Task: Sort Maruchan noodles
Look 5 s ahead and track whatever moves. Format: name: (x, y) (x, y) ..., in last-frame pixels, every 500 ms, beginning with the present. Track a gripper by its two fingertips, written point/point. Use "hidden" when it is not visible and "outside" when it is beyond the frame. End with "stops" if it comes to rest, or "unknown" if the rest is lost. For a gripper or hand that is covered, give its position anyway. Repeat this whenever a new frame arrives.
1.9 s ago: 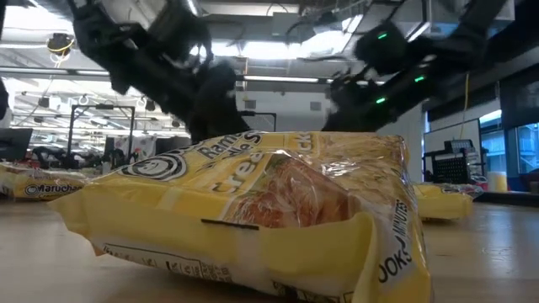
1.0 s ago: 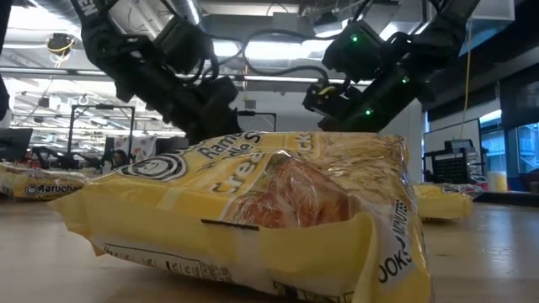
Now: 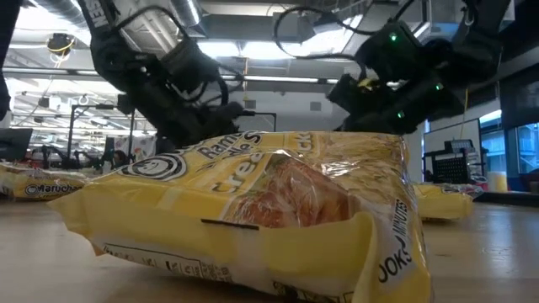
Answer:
blue-edged beef ramen packet: hidden hidden hidden hidden hidden hidden hidden (287, 112) (279, 104) (271, 95) (263, 93)
robot's left gripper: (232, 197)/(251, 180) (254, 194)/(271, 168) (259, 187)/(276, 159) (264, 179)/(272, 166) (270, 155)/(271, 151) (267, 128)/(266, 126) (269, 118)/(268, 117) (277, 104)/(276, 103) (275, 91)/(276, 86) (274, 105)/(278, 97) (265, 100)/(266, 96)
robot's right gripper: (308, 177)/(307, 174) (307, 190)/(306, 185) (303, 185)/(303, 180) (296, 175)/(298, 171) (303, 109)/(303, 116) (307, 80)/(306, 97) (300, 101)/(297, 118) (297, 123)/(294, 129) (294, 132)/(293, 134) (272, 104)/(271, 108) (282, 90)/(278, 101)

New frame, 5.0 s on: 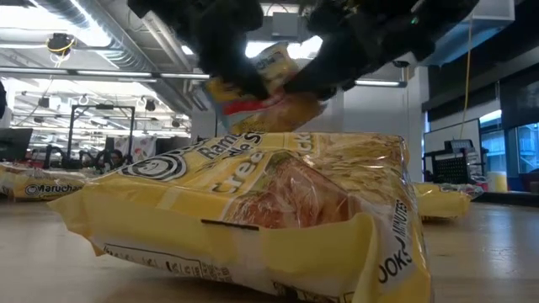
blue-edged beef ramen packet: (263, 93) (175, 52) hidden hidden (0, 105) (0, 125) (2, 132) (15, 138) (29, 145) stops
white box: hidden hidden hidden hidden (0, 163) (0, 163) (0, 163) (7, 163) (17, 163) stops
robot's left gripper: (265, 100)/(266, 96) (182, 63)/(175, 53) outside outside outside outside outside (6, 128)/outside (45, 123)/(14, 126) (99, 57)/(83, 55) outside
robot's right gripper: (282, 90)/(278, 101) (320, 80)/(306, 99) (320, 62)/(308, 87) (319, 58)/(311, 87) (315, 63)/(310, 90) (315, 63)/(310, 90) (309, 84)/(304, 108) (308, 80)/(301, 107) (308, 79)/(300, 106) (308, 78)/(300, 106) (327, 101)/(317, 119)

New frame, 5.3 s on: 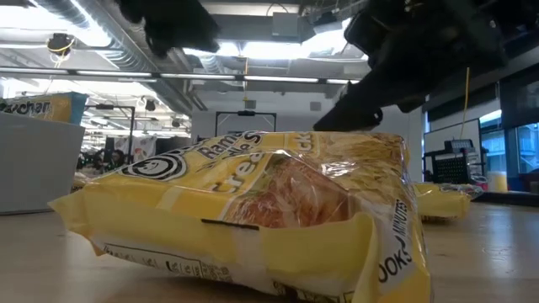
yellow creamy chicken ramen packet: (253, 215) (253, 215) (348, 222) (472, 227) (506, 217) (499, 220) (487, 224) (487, 223) (487, 222) (491, 220) (492, 220)
blue-edged beef ramen packet: hidden hidden hidden (271, 207) (271, 207) (258, 207) (236, 208) (242, 207) (261, 207) (281, 207) (283, 207)
yellow ramen packet: (406, 200) (406, 200) hidden hidden (406, 200) (402, 200) (393, 199) (380, 199) (358, 197) (344, 195) (342, 195)
robot's left gripper: (220, 51)/(219, 34) (240, 125)/(240, 114) (242, 172)/(242, 166) (239, 176)/(239, 170) (239, 164)/(239, 155) (201, 189)/(201, 186) (196, 169)/(185, 152) (181, 141)/(165, 124) (174, 198)/(153, 192) (205, 202)/(187, 192) (202, 145)/(192, 128)
robot's right gripper: (338, 109)/(318, 130) (340, 51)/(301, 101) (338, 82)/(278, 139) outside/(464, 228) outside/(457, 124) (384, 212)/(353, 214) (331, 199)/(325, 195) (335, 158)/(344, 186) (317, 184)/(346, 223) (297, 188)/(325, 226) (294, 188)/(321, 225)

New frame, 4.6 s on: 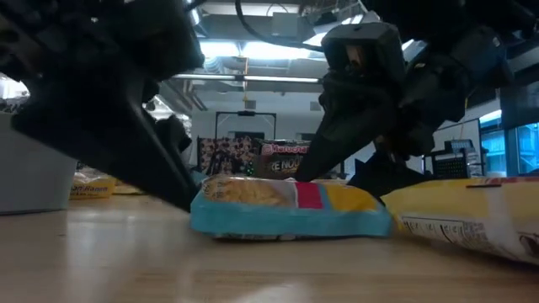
blue-edged beef ramen packet: (285, 207) (282, 207) (273, 197) (272, 188) (277, 182) (271, 177) (255, 165) (254, 126) (251, 129) (260, 133) (269, 136)
robot's left gripper: (201, 212)/(183, 204) (214, 148)/(208, 136) (196, 215)/(188, 219) (185, 221)/(174, 228) (201, 211)/(194, 216) (192, 197)/(175, 189) (198, 55)/(178, 5) (235, 57)/(228, 15) (252, 76)/(248, 41) (251, 108)/(246, 86) (258, 102)/(256, 90)
robot's right gripper: (295, 188)/(322, 225) (292, 186)/(319, 224) (284, 179)/(311, 218) (262, 134)/(285, 187) (268, 151)/(282, 181) (271, 156)/(276, 169) (262, 139)/(264, 150) (262, 100)/(262, 106) (259, 103)/(259, 109) (265, 107)/(265, 113) (266, 106)/(267, 114)

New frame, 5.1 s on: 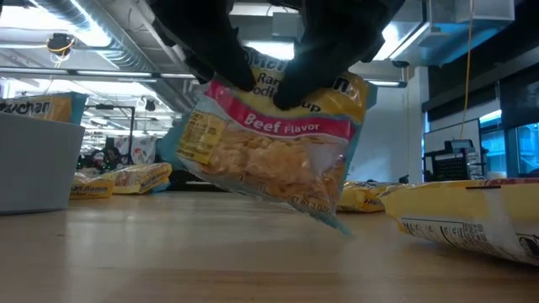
blue-edged beef ramen packet: (32, 146) (32, 146) (32, 146) (32, 146) hidden hidden hidden (101, 153) stops
blue-edged beef ramen packet: (271, 137) (193, 82) (68, 16) (8, 45) (28, 113) (64, 139) (69, 147) (65, 149) stops
white box: (17, 163) (17, 163) (17, 163) (17, 163) (26, 164) (55, 165) (63, 165) stops
robot's left gripper: (257, 101)/(256, 91) (201, 61)/(198, 56) outside outside (10, 73)/(2, 70) (52, 113)/(45, 113) (57, 123)/(40, 125) (69, 77)/(55, 72) (137, 85)/(135, 81) (192, 96)/(191, 87) (217, 87)/(220, 78)
robot's right gripper: (272, 106)/(272, 115) (350, 25)/(335, 48) (372, 89)/(357, 100) (338, 73)/(330, 92) (333, 65)/(325, 87) (334, 65)/(326, 86) (332, 72)/(324, 93) (332, 84)/(325, 103) (332, 132)/(329, 136) (367, 152)/(365, 156) (396, 158)/(404, 158)

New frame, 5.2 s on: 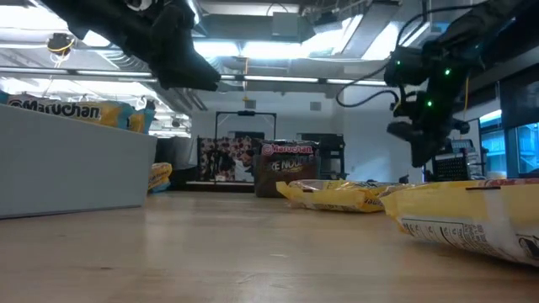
yellow ramen packet: (342, 195) (342, 195) (342, 195) (342, 195) (325, 197) (312, 198) stops
yellow ramen packet with pink stripe: hidden hidden (396, 193) (372, 192) (350, 191) (339, 191) (339, 191) (339, 191) (337, 189) (334, 184) (332, 175)
robot's left gripper: (217, 88)/(220, 80) (217, 88)/(220, 80) (217, 88)/(220, 81) (218, 87)/(220, 80) (221, 86)/(223, 78) (253, 102)/(256, 94) (291, 152)/(298, 148) (289, 167)/(297, 165) (289, 201)/(296, 202) (297, 199)/(304, 198) (291, 196)/(300, 197)
robot's right gripper: (413, 167)/(416, 166) (430, 187)/(430, 187) (412, 192)/(412, 192) (387, 192)/(387, 192) (353, 189)/(353, 189) (349, 143)/(349, 143) (377, 168)/(378, 168) (381, 180)/(399, 194) (352, 185)/(375, 207) (332, 176)/(352, 199) (332, 176)/(337, 183)

